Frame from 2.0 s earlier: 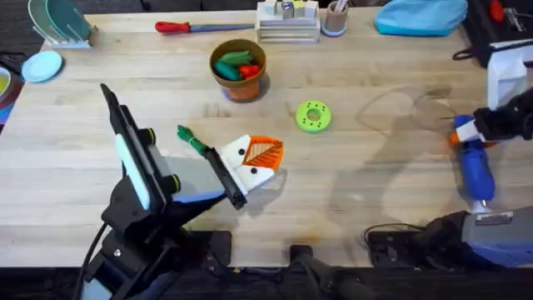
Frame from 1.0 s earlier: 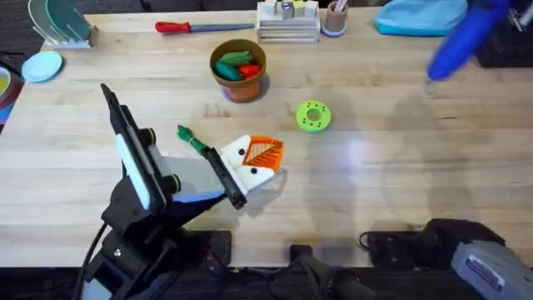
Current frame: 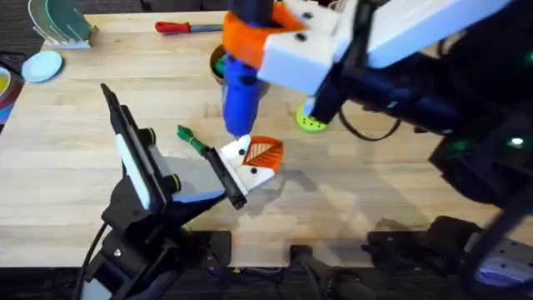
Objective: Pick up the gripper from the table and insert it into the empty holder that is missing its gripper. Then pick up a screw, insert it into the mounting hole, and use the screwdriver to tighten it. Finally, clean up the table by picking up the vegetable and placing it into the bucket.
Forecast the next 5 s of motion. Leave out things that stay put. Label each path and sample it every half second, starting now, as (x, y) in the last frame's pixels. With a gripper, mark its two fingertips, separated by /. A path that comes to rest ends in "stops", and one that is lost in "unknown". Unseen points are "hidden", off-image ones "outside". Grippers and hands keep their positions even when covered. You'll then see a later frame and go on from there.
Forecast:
blue electric screwdriver: (246, 58) (236, 69) (240, 66) (239, 67) (241, 63) (240, 64) (239, 66) (270, 49) (311, 27) (373, 49) (394, 87)
right gripper: (225, 25)/(248, 7) (211, 55)/(234, 28) (217, 51)/(238, 25) (215, 55)/(237, 30) (219, 49)/(241, 24) (218, 51)/(240, 26) (215, 54)/(237, 29) (252, 33)/(274, 18) (299, 5)/(322, 3) (353, 36)/(374, 27) (369, 88)/(382, 69)

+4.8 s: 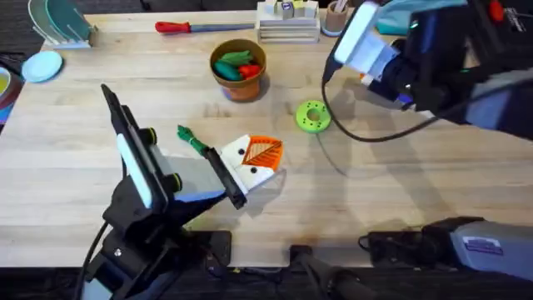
blue electric screwdriver: (398, 86) (389, 88) stops
left gripper: (281, 141)/(282, 144) (281, 141)/(282, 144) (272, 129)/(292, 155) (262, 119)/(296, 158) (202, 96)/(252, 119) (173, 91)/(232, 109) (189, 105)/(200, 130) (208, 120)/(171, 149) (205, 127)/(177, 150) (203, 135)/(183, 151) (207, 127)/(195, 138)
right gripper: (368, 83)/(383, 68) (371, 95)/(380, 71) (369, 100)/(376, 72) (362, 99)/(370, 74) (353, 95)/(361, 79) (350, 90)/(357, 72) (350, 91)/(357, 75) (350, 93)/(358, 79) (351, 94)/(360, 81) stops

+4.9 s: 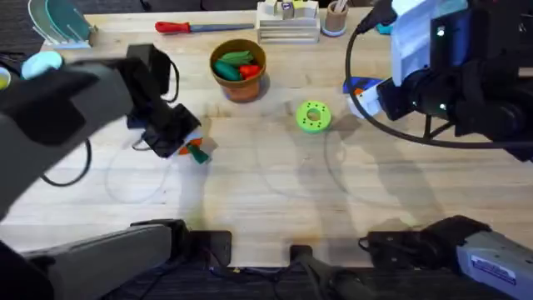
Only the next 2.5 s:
green toy asparagus bunch: (192, 148) (226, 83) (247, 49) (244, 58) (240, 62) (240, 62)
left gripper: (201, 141)/(188, 152) (235, 74)/(222, 84) (255, 39)/(242, 48) (260, 40)/(232, 55) (247, 26)/(227, 48) (208, 13)/(250, 33)
right gripper: (352, 96)/(363, 83) (352, 95)/(363, 82) (352, 94)/(362, 81) (349, 92)/(360, 79) (351, 91)/(360, 76) (360, 90)/(364, 72)

